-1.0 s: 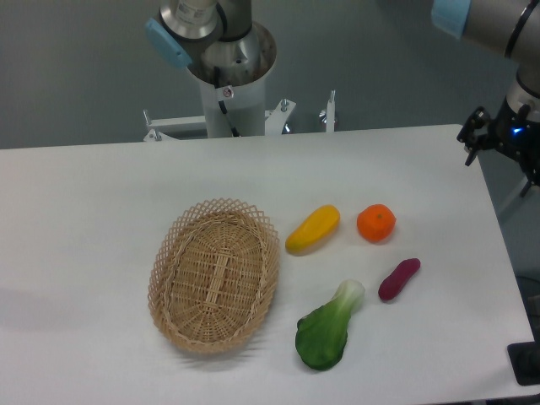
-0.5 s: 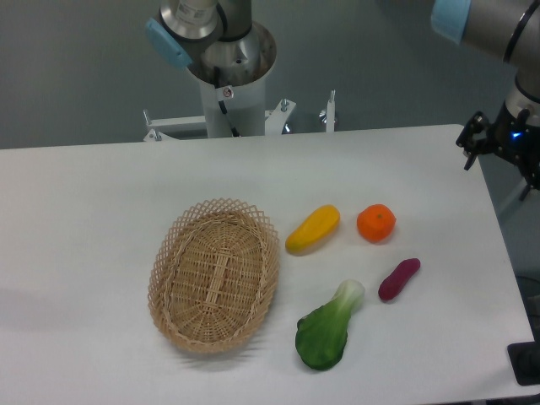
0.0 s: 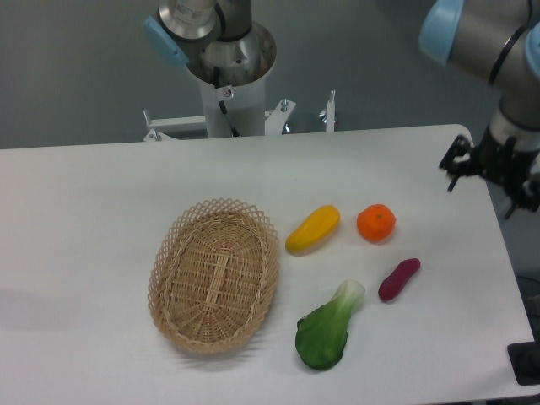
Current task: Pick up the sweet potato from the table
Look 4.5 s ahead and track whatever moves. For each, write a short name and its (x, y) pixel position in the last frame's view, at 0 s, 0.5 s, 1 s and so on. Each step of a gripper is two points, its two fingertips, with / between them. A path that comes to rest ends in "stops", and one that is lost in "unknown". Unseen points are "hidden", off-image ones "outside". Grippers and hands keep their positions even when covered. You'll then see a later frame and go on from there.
purple sweet potato: (399, 279) (399, 279) (399, 279) (399, 279) (399, 279) (399, 279) (399, 282) (409, 288) (409, 287) (418, 275)
gripper: (507, 208)/(455, 183) (454, 292)/(403, 273) (416, 294)/(375, 268) (409, 288)/(372, 262) (416, 280)/(378, 255) (416, 283)/(382, 261) (408, 280)/(393, 270) (425, 288)/(411, 280) (422, 287)/(404, 280) (432, 273)/(412, 267)

